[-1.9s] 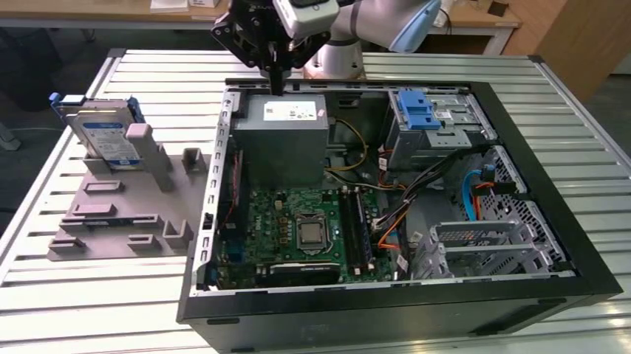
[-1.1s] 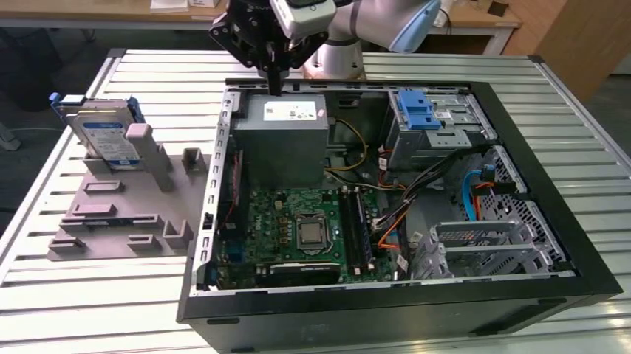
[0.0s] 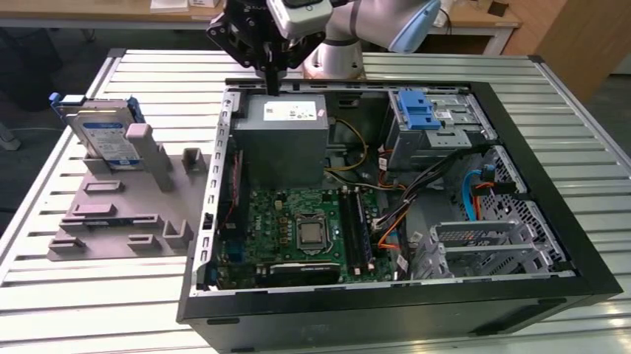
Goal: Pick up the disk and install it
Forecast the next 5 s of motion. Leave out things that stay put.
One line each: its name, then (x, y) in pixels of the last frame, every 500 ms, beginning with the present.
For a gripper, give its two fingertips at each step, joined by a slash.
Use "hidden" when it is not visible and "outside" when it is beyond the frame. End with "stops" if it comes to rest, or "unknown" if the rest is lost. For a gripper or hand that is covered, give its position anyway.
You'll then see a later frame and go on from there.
gripper: (277, 92)/(276, 92) (276, 92)/(275, 92) (274, 92)/(274, 92) (273, 92)/(273, 92) (272, 92)/(271, 92) (270, 91)/(269, 91) (268, 91)/(268, 91) (267, 91)/(266, 91) stops

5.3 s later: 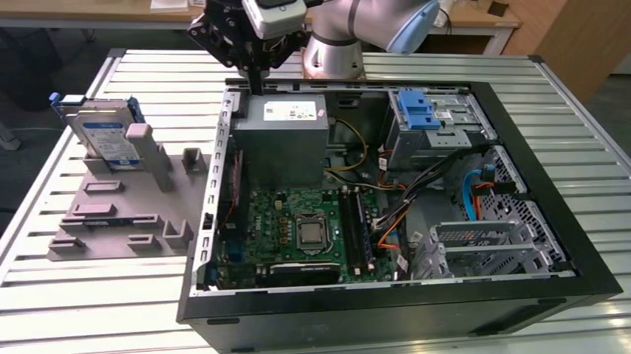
gripper: (261, 91)/(261, 91) (259, 91)/(259, 91) (255, 90)/(255, 90) (252, 90)/(252, 90) (246, 88)/(246, 88) (242, 87)/(241, 87) (240, 87)/(240, 87) (235, 87)/(234, 87) (227, 86)/(227, 86) (220, 83)/(219, 83) (220, 83)/(219, 83)

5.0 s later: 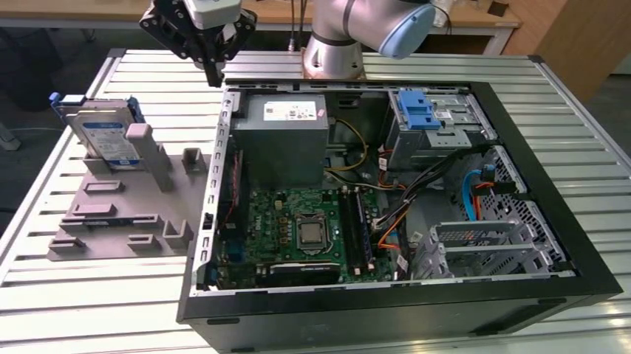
gripper: (220, 83)/(219, 83) (219, 83)/(218, 83) (214, 83)/(213, 83) (207, 82)/(206, 82) (199, 80)/(198, 80) (191, 80)/(191, 79) (191, 79)/(190, 79) (190, 79)/(190, 79) (186, 79)/(185, 79) (181, 79)/(181, 79) (177, 78)/(177, 78)

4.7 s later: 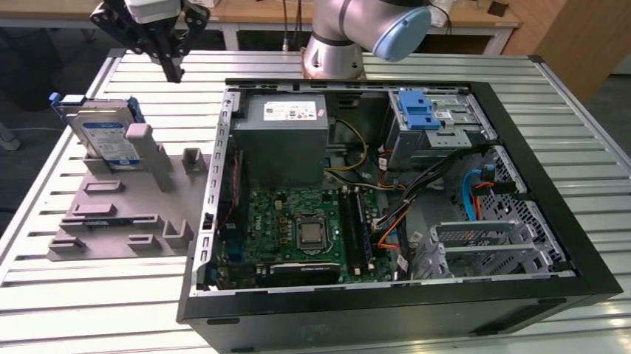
gripper: (179, 79)/(179, 79) (176, 78)/(175, 78) (171, 78)/(171, 78) (167, 78)/(167, 78) (164, 78)/(163, 78) (160, 77)/(159, 77) (155, 77)/(154, 77) (148, 76)/(148, 76) (142, 75)/(141, 75) (133, 75)/(132, 75) (124, 74)/(124, 74)

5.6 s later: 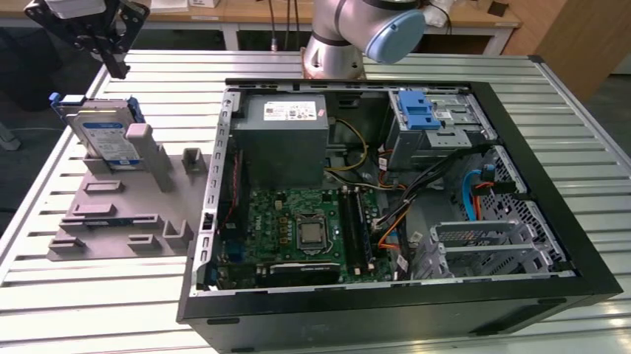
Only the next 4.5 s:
gripper: (124, 74)/(124, 74) (123, 74)/(122, 74) (118, 74)/(118, 74) (112, 74)/(112, 74) (105, 74)/(105, 74) (98, 73)/(98, 73) (92, 73)/(92, 73) (87, 72)/(86, 72) (80, 72)/(80, 72) (74, 72)/(74, 72)

